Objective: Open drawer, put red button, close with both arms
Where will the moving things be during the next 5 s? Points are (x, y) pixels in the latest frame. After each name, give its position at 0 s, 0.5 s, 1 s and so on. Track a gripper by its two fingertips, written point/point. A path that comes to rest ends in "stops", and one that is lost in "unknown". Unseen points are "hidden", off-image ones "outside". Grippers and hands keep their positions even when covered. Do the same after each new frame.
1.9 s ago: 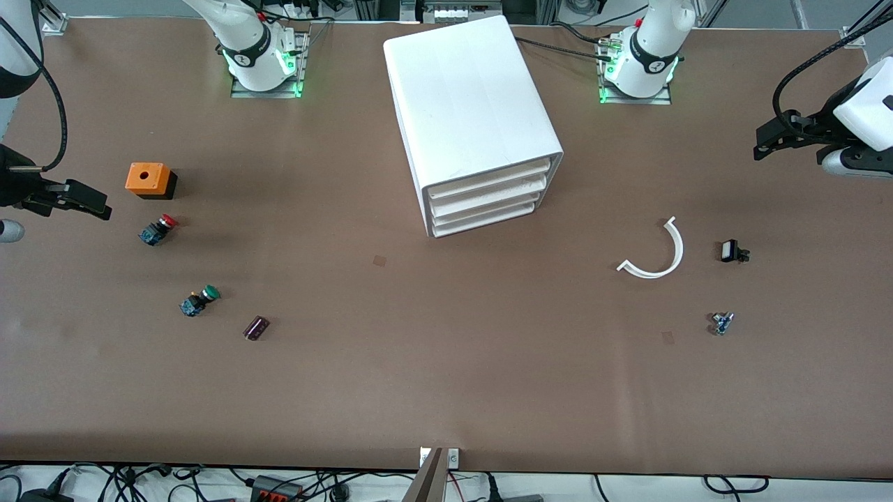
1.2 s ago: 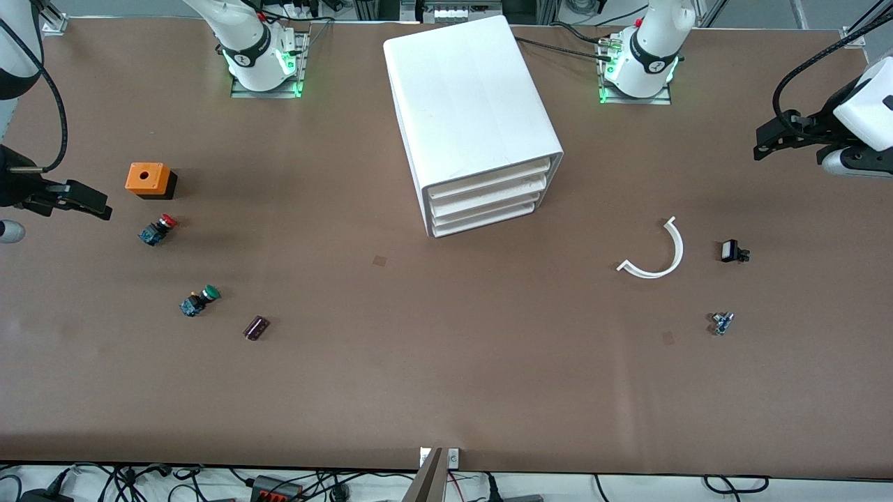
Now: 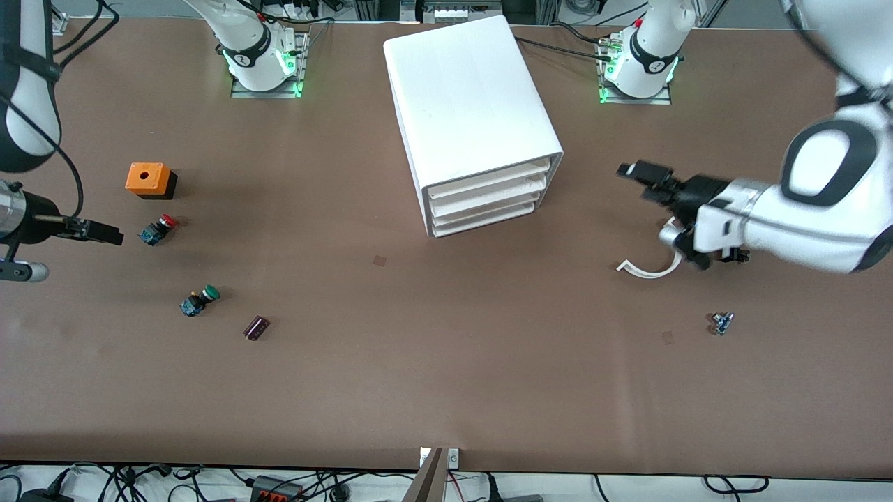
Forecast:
red push button: (158, 229) (158, 229) (158, 229) (158, 229) (158, 229) (159, 230) (159, 230) (150, 234) (145, 249) (163, 265) hidden
white drawer: (477, 134) (477, 134) (477, 134) (477, 134) (478, 138) (481, 151) (484, 169) (489, 186) (491, 194) stops
robot's left gripper: (618, 171)/(639, 193) (537, 208)/(545, 231) (514, 196)/(515, 213) (508, 186)/(509, 199) (503, 185)/(504, 191) (504, 192)/(504, 194) (507, 213)/(507, 215) (514, 231)/(514, 234) (522, 242)/(524, 258) (548, 239)/(553, 258) (584, 239)/(608, 257)
robot's right gripper: (70, 233)/(118, 240) (73, 226)/(115, 236) (96, 217)/(129, 234) (120, 215)/(149, 233) (134, 215)/(159, 234) (137, 218)/(163, 237) (142, 219)/(165, 235) (151, 227)/(162, 234) (122, 249)/(138, 253) (175, 270)/(195, 269) (289, 259)/(310, 252)

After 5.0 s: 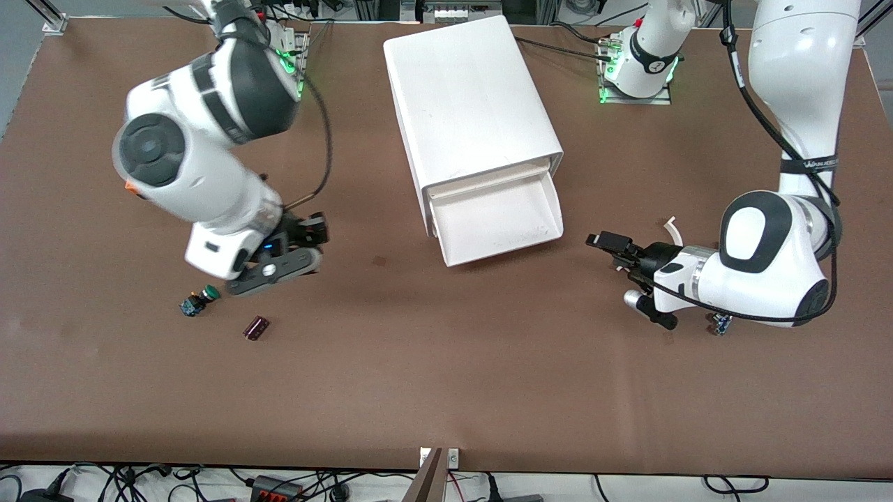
robot's left gripper: (589, 240)/(613, 258) (649, 251)/(687, 265) (668, 266)/(711, 277) (668, 271)/(712, 277) (669, 273)/(713, 278) (666, 276)/(709, 282) (664, 276)/(708, 283) (630, 276)/(672, 279) (543, 285)/(583, 279) (508, 279)/(547, 270) (484, 253)/(522, 244)
robot's right gripper: (299, 259)/(319, 251) (404, 250)/(423, 239) (461, 244)/(478, 234) (485, 239)/(502, 230) (490, 230)/(505, 221) (485, 230)/(508, 217) (482, 232)/(519, 211) (412, 274)/(458, 258) (258, 306)/(306, 305) (143, 297)/(192, 301) (69, 265)/(120, 276)

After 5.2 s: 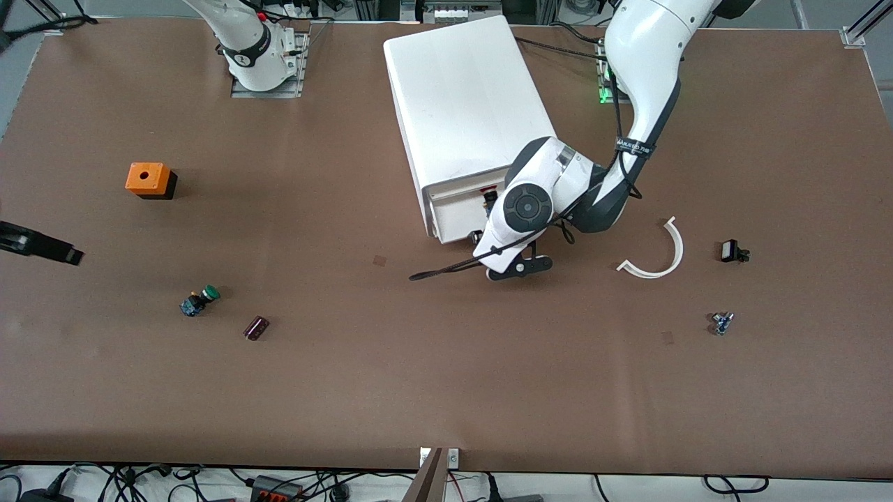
red push button: (493, 204) (487, 187) hidden hidden hidden hidden hidden hidden hidden hidden hidden
white drawer: (486, 172) (481, 154) (479, 143) stops
robot's left gripper: (481, 241)/(519, 233) (481, 219)/(519, 212) (478, 207)/(516, 202) (478, 205)/(515, 200) (481, 214)/(520, 208) (577, 251)/(624, 256) (693, 235)/(748, 247) (730, 182)/(791, 189) (731, 175)/(790, 184) (728, 164)/(783, 173) (727, 158)/(783, 166)
robot's right gripper: (27, 245)/(79, 258) outside/(52, 218) (37, 198)/(89, 204) (38, 185)/(92, 190) (36, 183)/(91, 188) (33, 184)/(89, 189) (30, 180)/(87, 184) (40, 184)/(96, 187) (43, 185)/(98, 188) stops

